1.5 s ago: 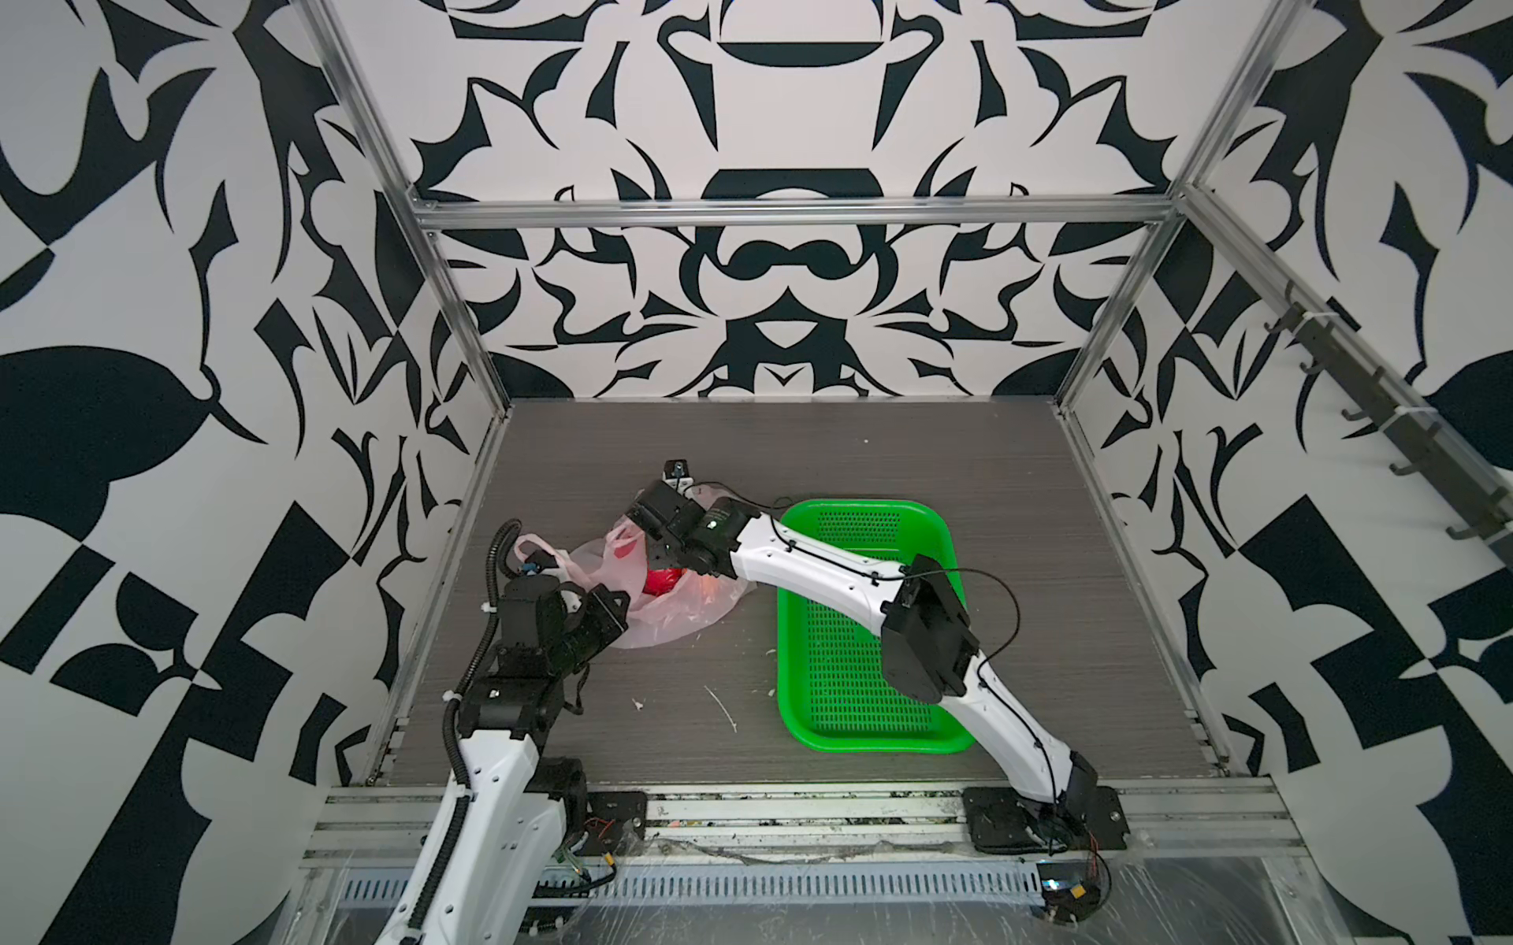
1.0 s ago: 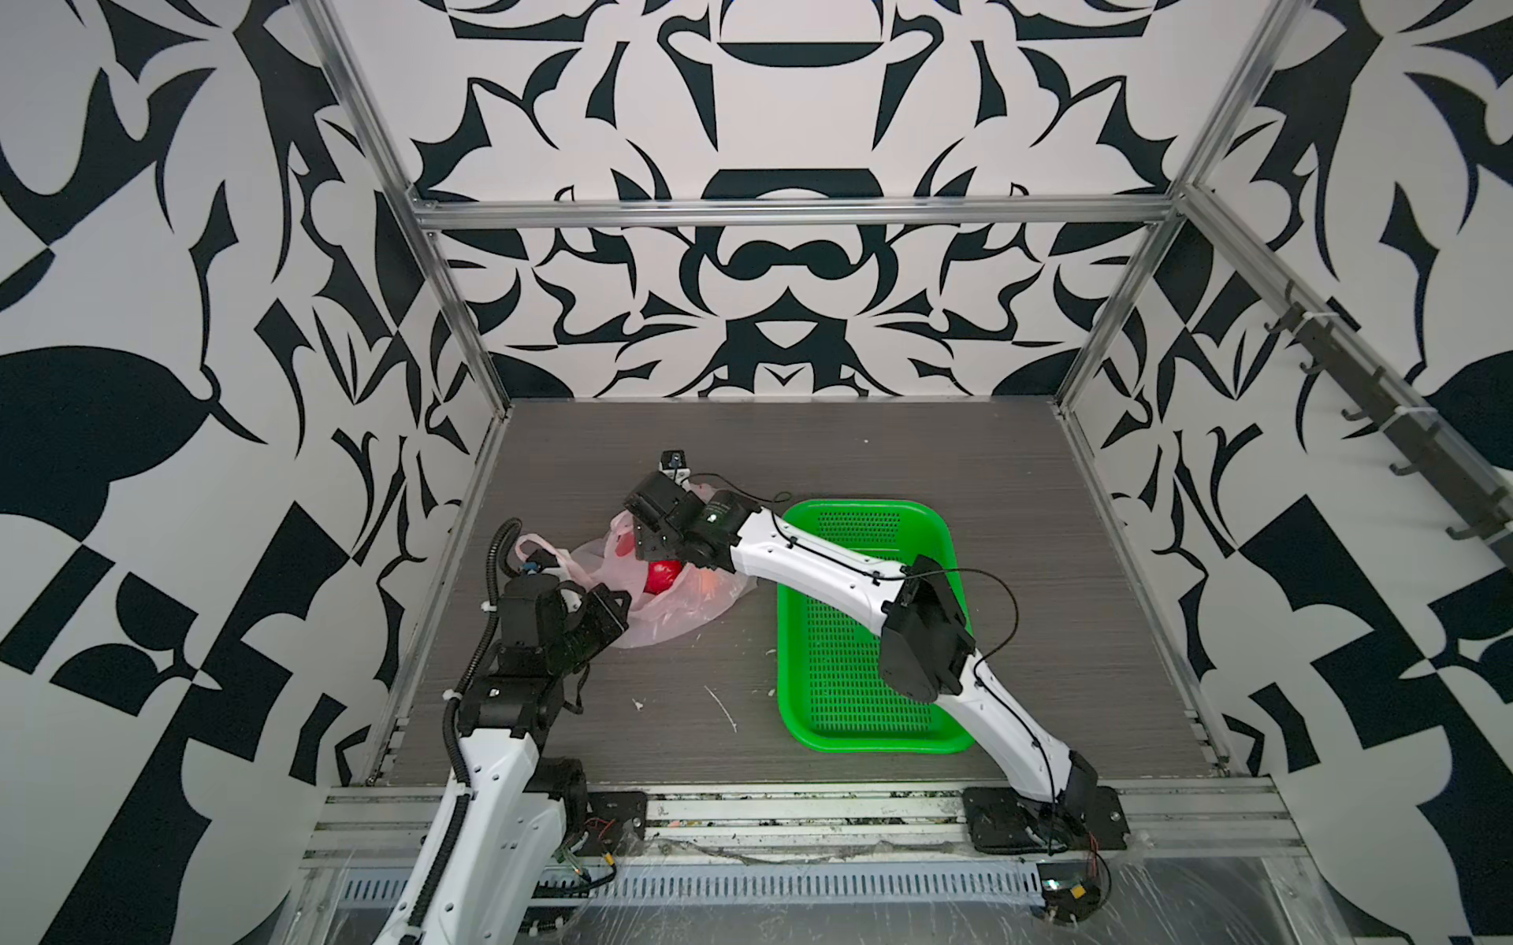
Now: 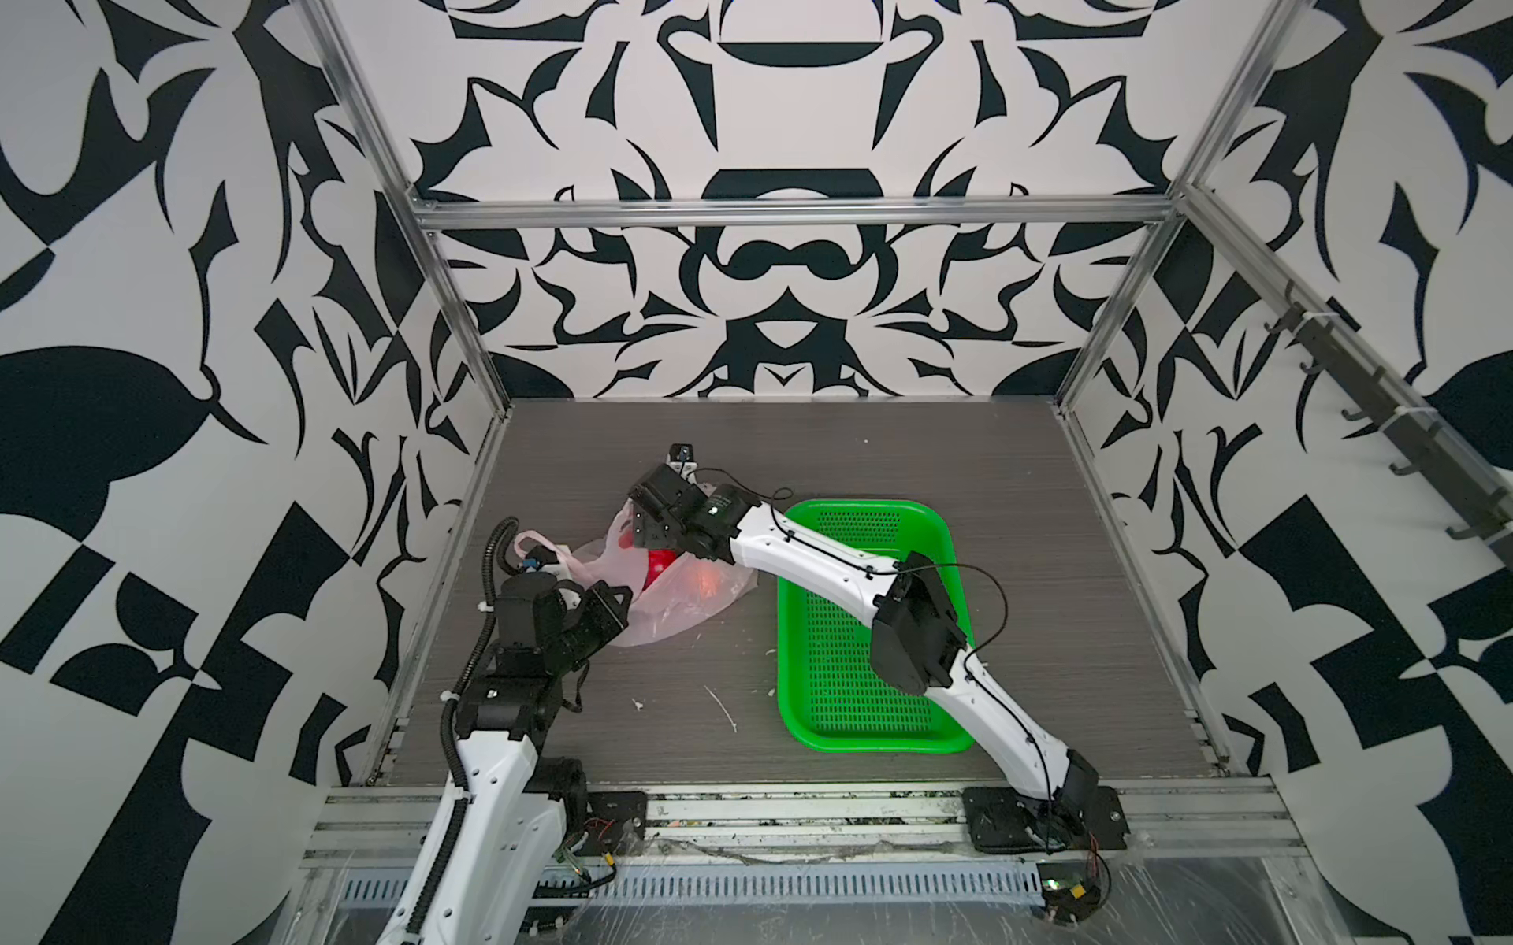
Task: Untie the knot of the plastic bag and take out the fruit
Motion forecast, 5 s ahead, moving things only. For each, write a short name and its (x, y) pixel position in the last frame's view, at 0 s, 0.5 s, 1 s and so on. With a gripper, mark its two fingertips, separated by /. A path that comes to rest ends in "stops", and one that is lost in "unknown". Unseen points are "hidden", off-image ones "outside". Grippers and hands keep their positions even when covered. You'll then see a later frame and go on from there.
yellow fruit: hidden hidden hidden hidden hidden hidden (641, 572) (719, 569) (816, 553) (818, 558) hidden
right gripper: (645, 543)/(681, 534) (648, 544)/(683, 537) (650, 546)/(685, 540) (652, 549)/(687, 544) (642, 559)/(674, 549) (621, 586)/(647, 561) (631, 588)/(653, 555) (707, 586)/(730, 553) (804, 569)/(830, 541) (804, 575)/(835, 555) (804, 579)/(837, 562)

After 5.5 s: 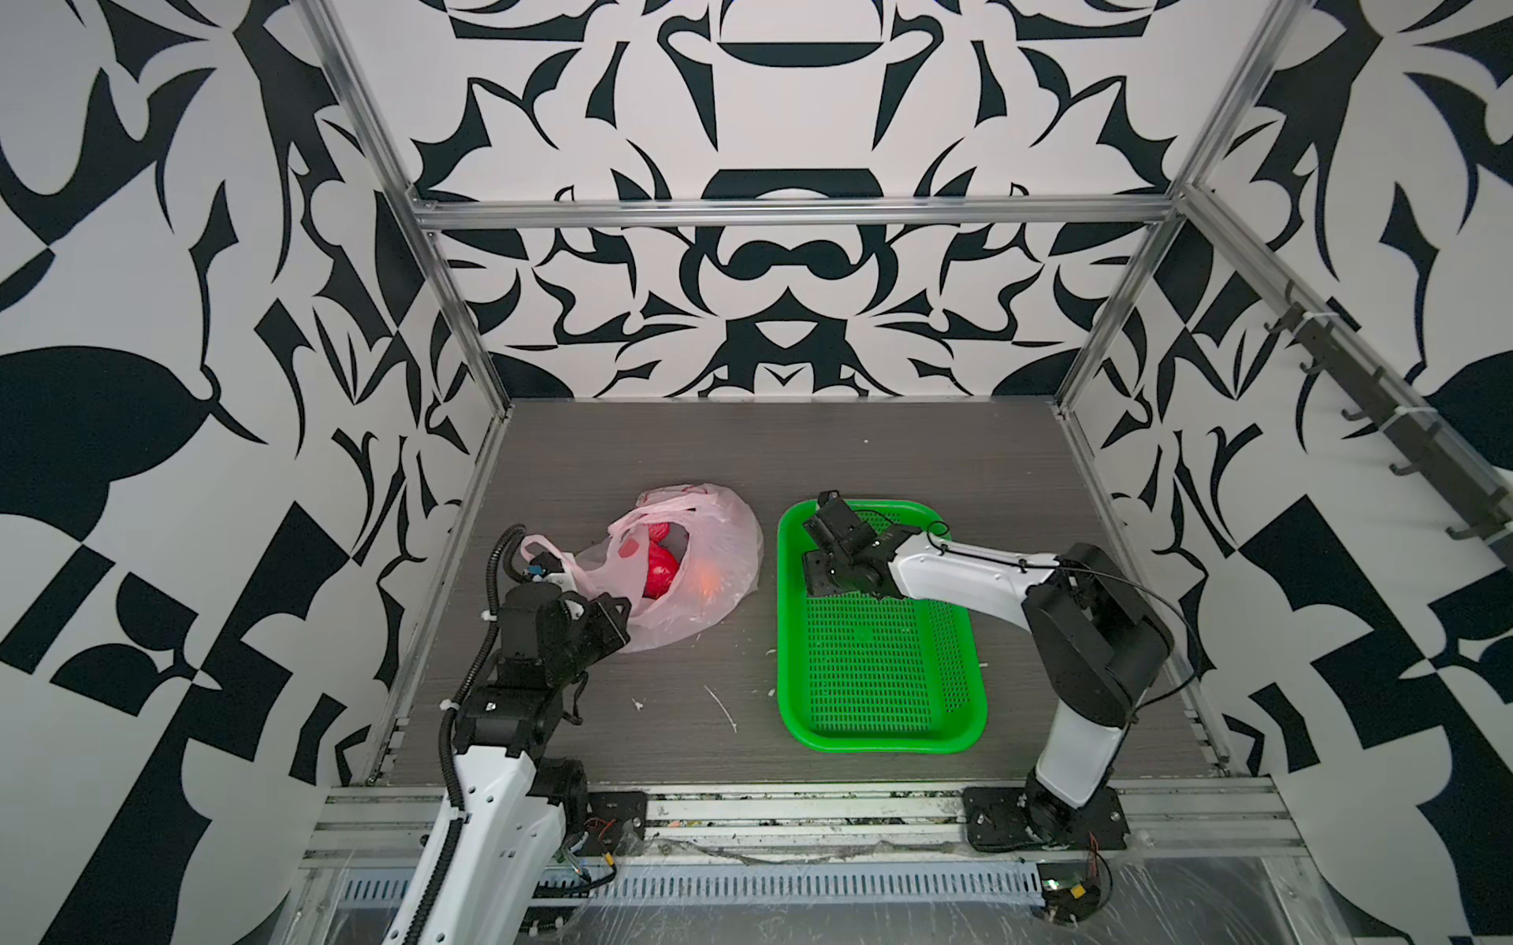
left gripper: (570, 572)/(579, 569) (570, 572)/(579, 569) (570, 572)/(579, 569) (573, 584)/(583, 582) (577, 597)/(587, 595) (580, 599)/(590, 597) (583, 588)/(593, 585) (592, 581)/(601, 578) (602, 577)/(612, 575) stops
right gripper: (804, 579)/(837, 562) (799, 581)/(842, 560) (816, 569)/(856, 548) (748, 577)/(784, 554) (681, 584)/(712, 559) (639, 581)/(671, 559) (640, 567)/(677, 558) (649, 562)/(681, 569) (657, 563)/(681, 582) (662, 566)/(682, 590) (667, 569)/(683, 598)

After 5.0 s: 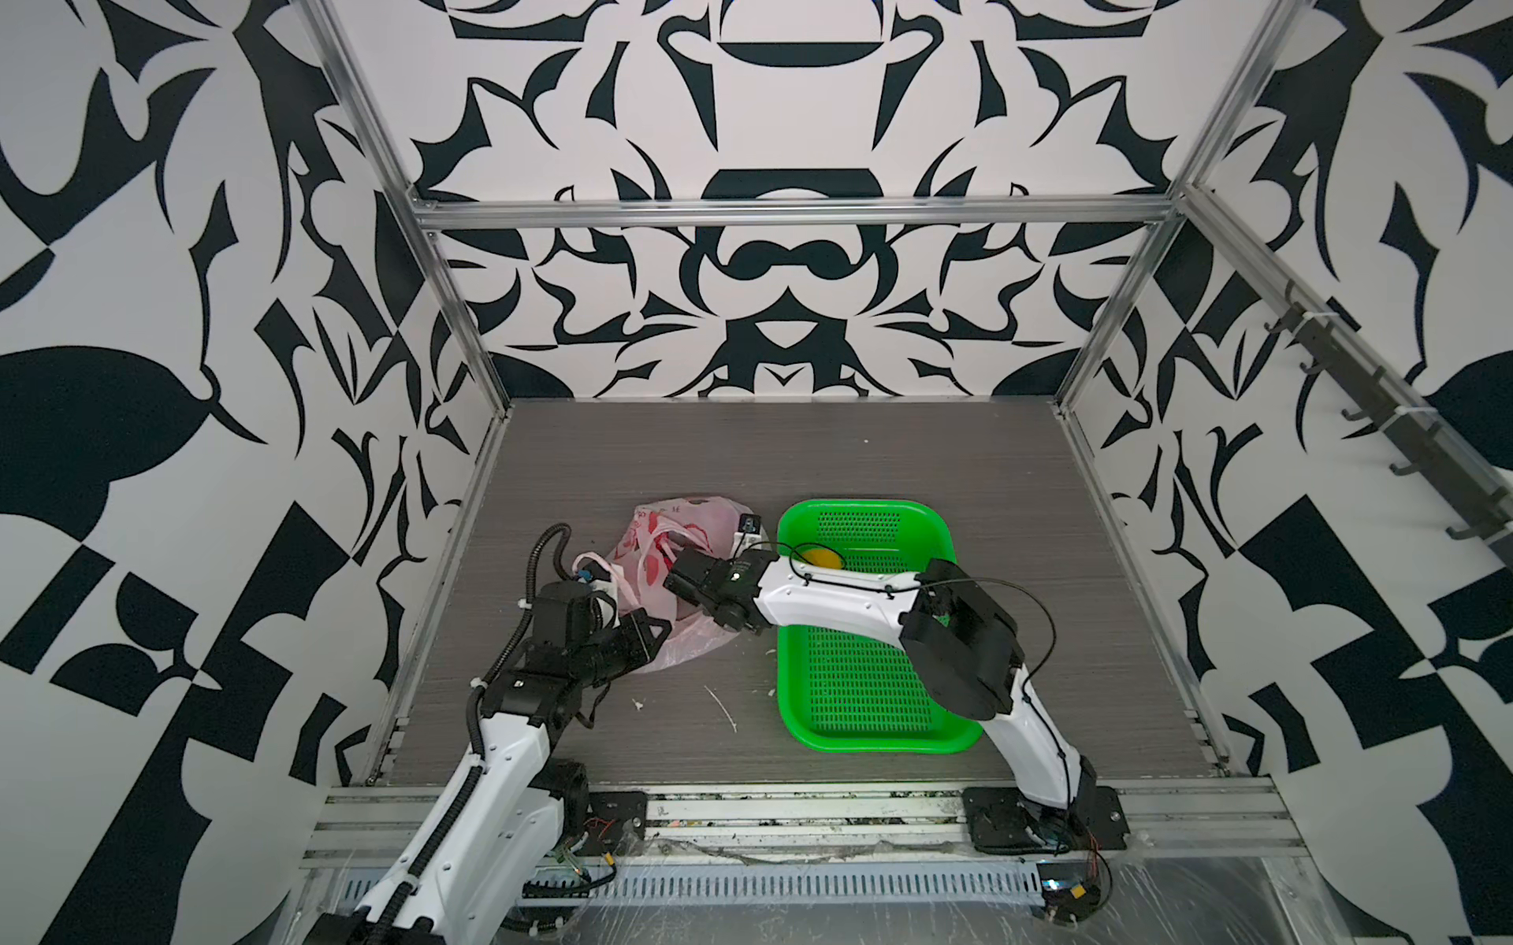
right gripper: (667, 569)/(683, 598) (662, 570)/(682, 594) (657, 571)/(681, 590) (656, 571)/(681, 588) (658, 570)/(682, 587) (660, 569)/(683, 586) (657, 572)/(679, 582) (650, 579)/(676, 575) (653, 583)/(681, 568) (688, 578)/(718, 558) (745, 561)/(776, 538)

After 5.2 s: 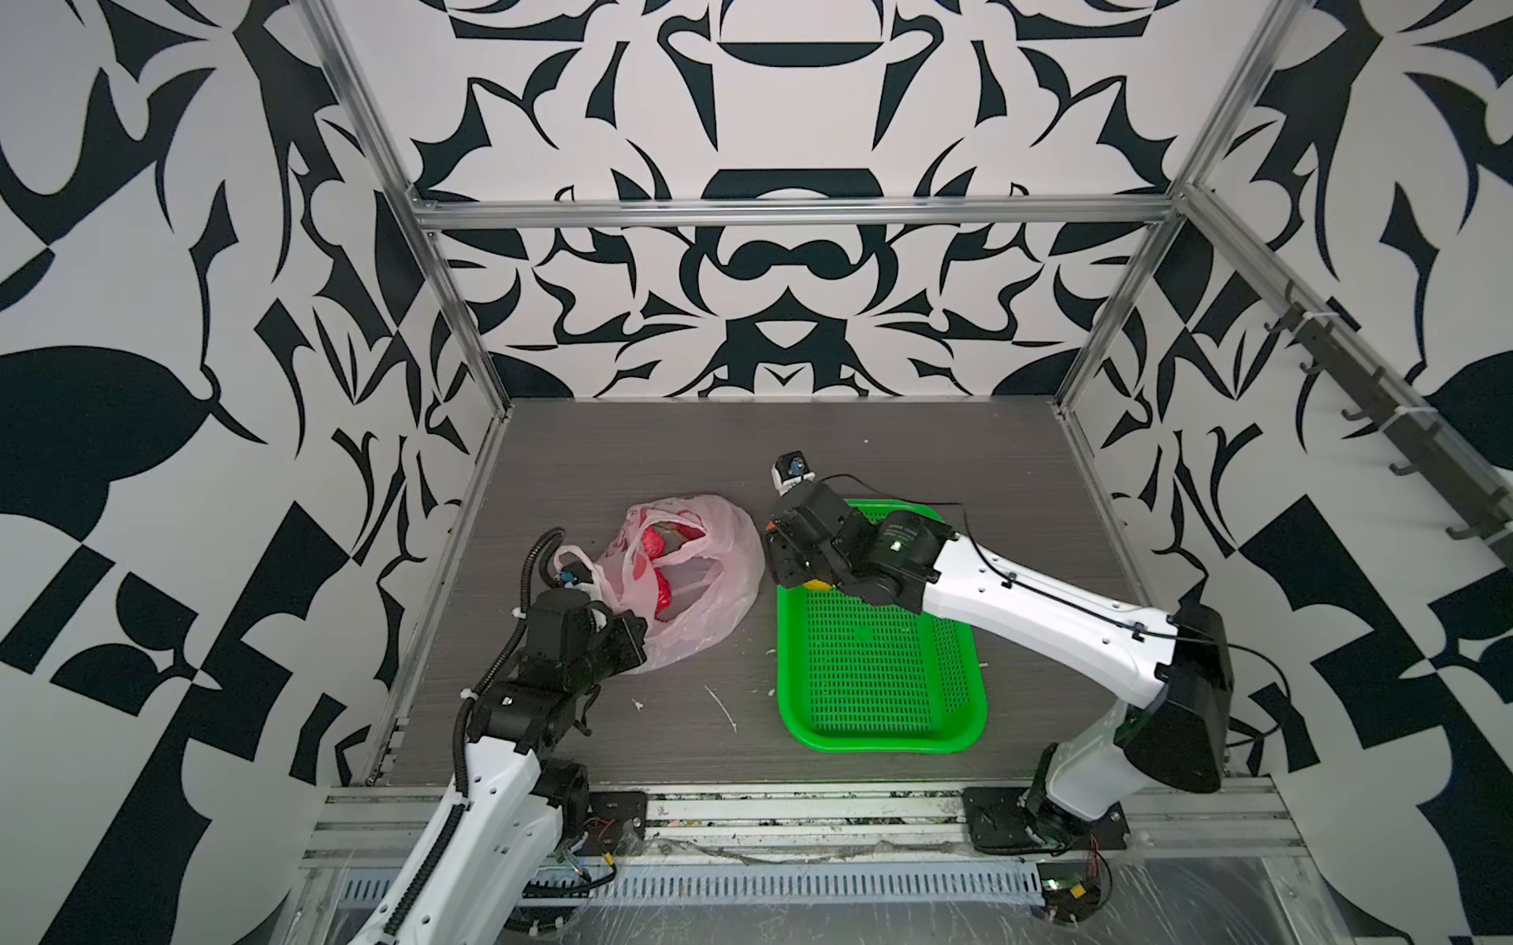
orange fruit: (780, 536) hidden hidden hidden hidden hidden hidden hidden hidden (868, 574) (868, 574)
right gripper: (768, 553)/(799, 529) (813, 550)/(846, 534) (831, 555)/(864, 541) (837, 562)/(870, 548) (844, 572)/(877, 558) (846, 576)/(882, 562) (846, 576)/(882, 562) (846, 576)/(882, 562) (849, 579)/(887, 563) (851, 581)/(893, 565) (820, 575)/(856, 549)

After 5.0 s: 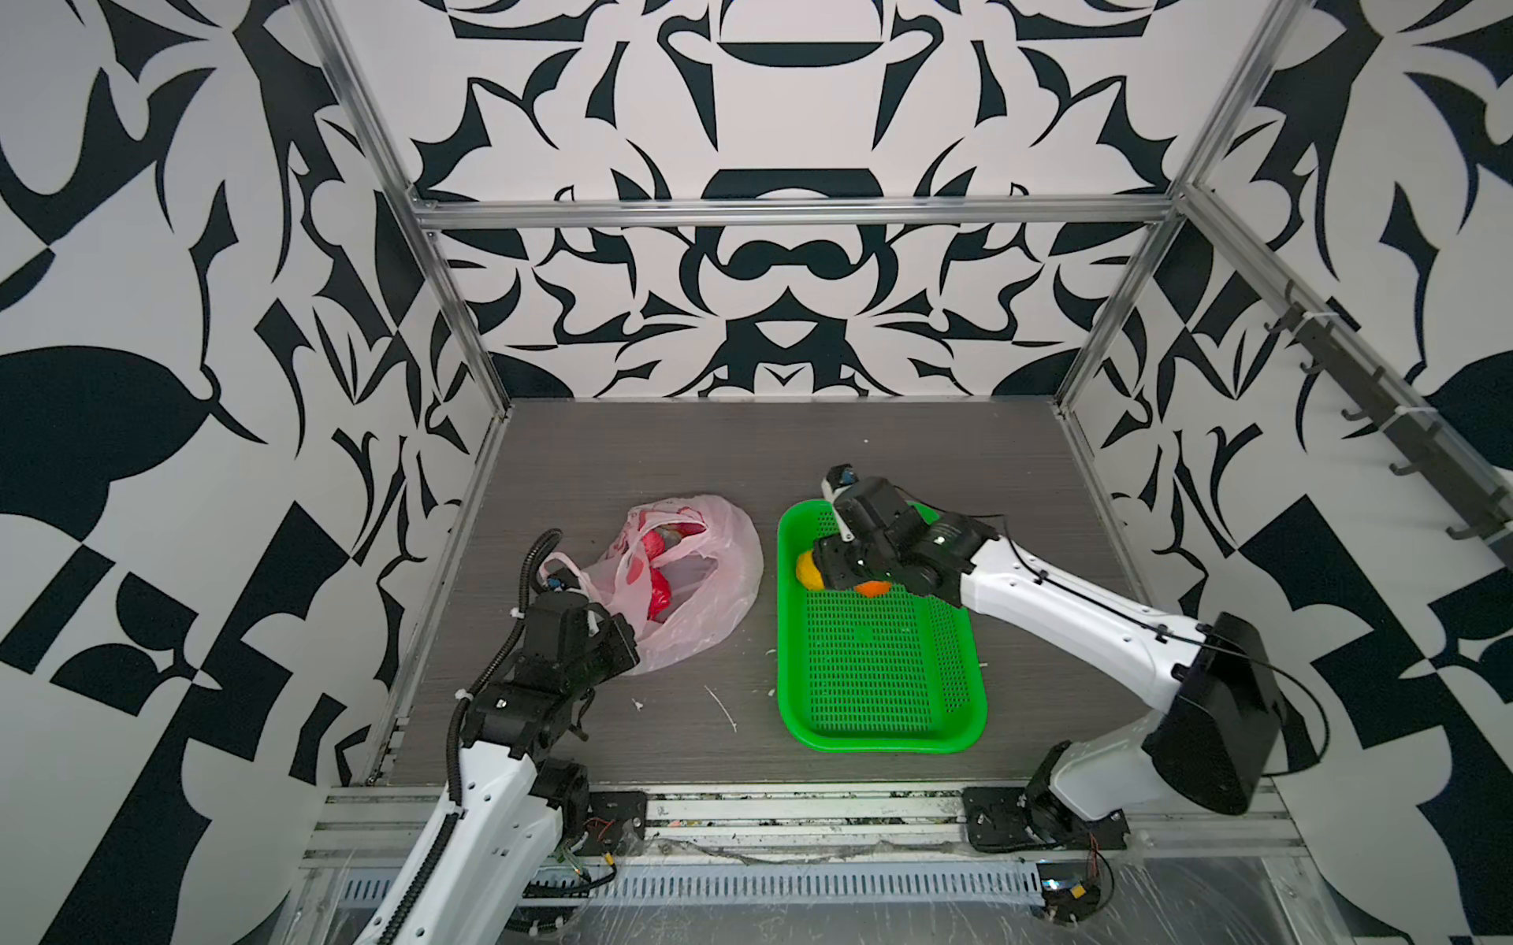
pink plastic bag: (674, 581) (660, 587) (653, 591) (649, 595) (643, 599) (628, 606) (617, 612) stops
red fruit: (655, 591) (647, 594) (643, 598) (638, 603) (631, 609) (616, 616) (603, 626) (605, 636) stops
left gripper: (579, 584)/(589, 581) (554, 591)/(563, 589) (546, 595)/(556, 593) (542, 597)/(552, 594) (537, 596)/(547, 594) (525, 592)/(534, 589) (506, 597)/(516, 593) (508, 607)/(518, 602) stops
right gripper: (818, 574)/(853, 548) (688, 585)/(709, 554) (643, 591)/(660, 560) (631, 602)/(648, 570) (619, 618)/(634, 583) (607, 642)/(613, 601) (592, 647)/(598, 608) (584, 643)/(608, 614) stops

